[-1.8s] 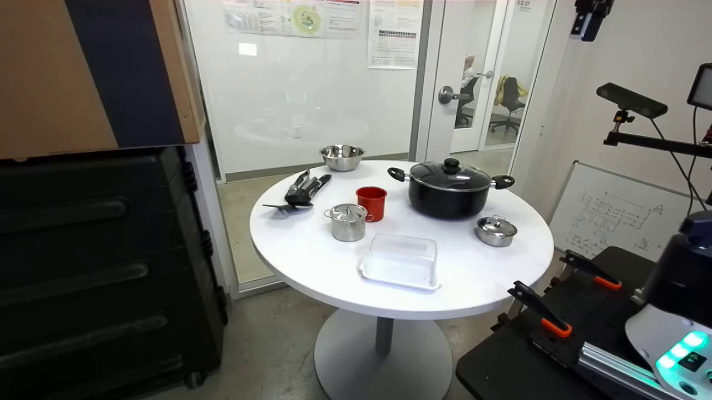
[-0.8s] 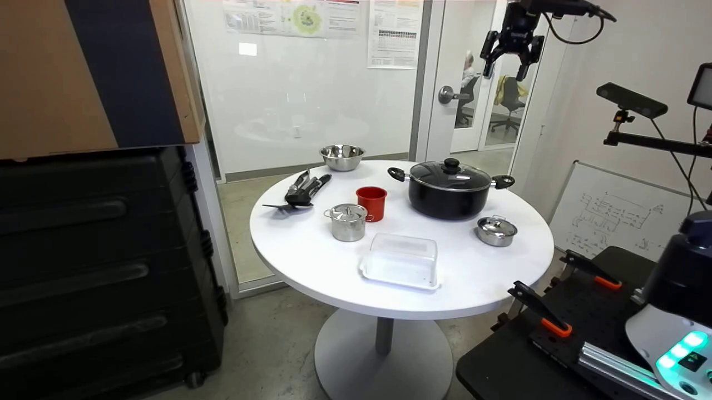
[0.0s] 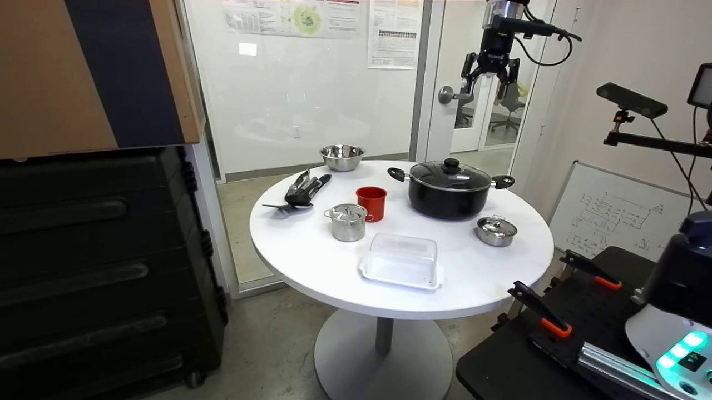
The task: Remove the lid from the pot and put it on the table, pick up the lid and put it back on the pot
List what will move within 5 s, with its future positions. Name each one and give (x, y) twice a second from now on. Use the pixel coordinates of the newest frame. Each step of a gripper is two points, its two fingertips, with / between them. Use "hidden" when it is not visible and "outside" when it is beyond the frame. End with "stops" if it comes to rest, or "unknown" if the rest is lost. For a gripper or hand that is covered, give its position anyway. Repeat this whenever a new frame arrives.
glass lid with black knob: (451, 176) (451, 176) (451, 176) (451, 176) (451, 176) (451, 176) (451, 176) (446, 167) (443, 159) (444, 161) (451, 180)
gripper: (500, 100)/(471, 98) (489, 115)/(462, 114) (477, 140)/(451, 141) (476, 152)/(451, 155) (473, 157)/(448, 160) (469, 159)/(446, 162) (461, 162)/(448, 164) (459, 160)/(446, 161) (453, 133)/(440, 134) (454, 146)/(442, 147) (456, 162)/(446, 165)

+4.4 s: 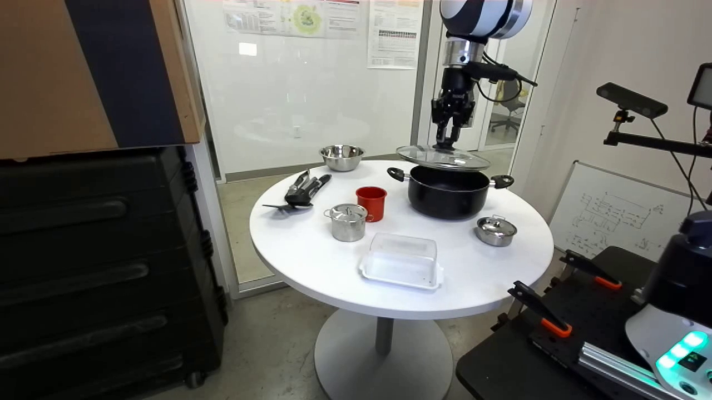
glass lid with black knob: (443, 157) (450, 176) (456, 193) (460, 203) (460, 206) (455, 207) (447, 207) (434, 215) (419, 229) stops
gripper: (454, 141)/(442, 142) (455, 160)/(445, 162) (464, 172)/(454, 175) (467, 184)/(457, 187) (466, 190)/(456, 192) (460, 191)/(450, 193) (452, 191)/(441, 193) (439, 190)/(427, 193) (431, 188)/(419, 190) (432, 188)/(419, 191) (440, 182)/(416, 186)

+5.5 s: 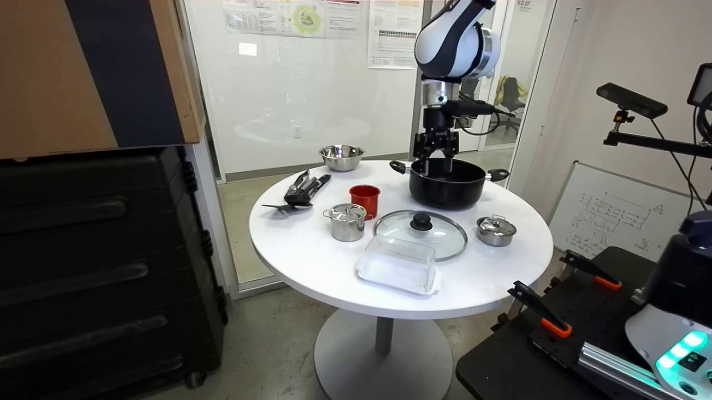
glass lid with black knob: (421, 234) (421, 234) (421, 234) (421, 234) (421, 234) (421, 234) (421, 234) (421, 234) (420, 234) (419, 227) (418, 205)
gripper: (447, 172)/(426, 176) (450, 171)/(430, 176) (450, 173)/(429, 178) (437, 189)/(422, 199) (428, 203)/(417, 218) (428, 207)/(416, 221) (428, 210)/(418, 223) (428, 213)/(419, 225) (427, 218)/(421, 226) (423, 216)/(417, 224) (419, 187)/(413, 194)

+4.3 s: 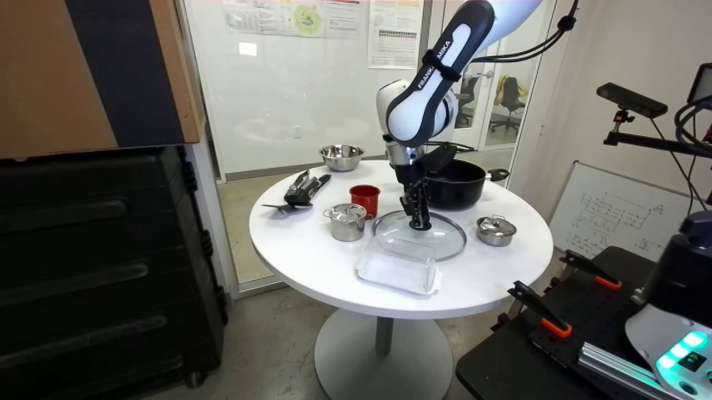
glass lid with black knob: (419, 234) (418, 213) (417, 191) (426, 175) (444, 162) (452, 160) (451, 161) (449, 162) (447, 165) stops
gripper: (426, 218)/(420, 226) (418, 198)/(412, 205) (423, 173)/(417, 179) (435, 156)/(427, 161) (457, 143)/(447, 147) (464, 150)/(454, 153) (462, 149)/(450, 152) (460, 151)/(448, 153) (458, 157)/(446, 160) (456, 155)/(441, 158) (457, 150)/(435, 154)

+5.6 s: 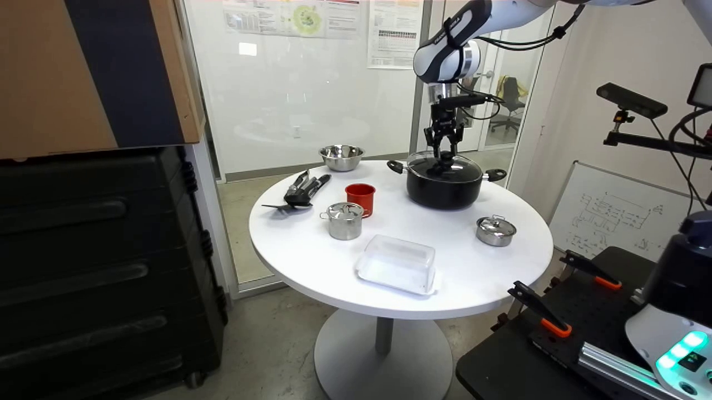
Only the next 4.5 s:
gripper: (455, 156)/(440, 159) (454, 157)/(442, 159) (453, 157)/(442, 160) (453, 158)/(441, 160) (456, 159)/(444, 161) (457, 159)/(445, 161) (457, 159)/(445, 161) (458, 159)/(445, 161) (461, 153)/(437, 156) (435, 144)/(415, 147)

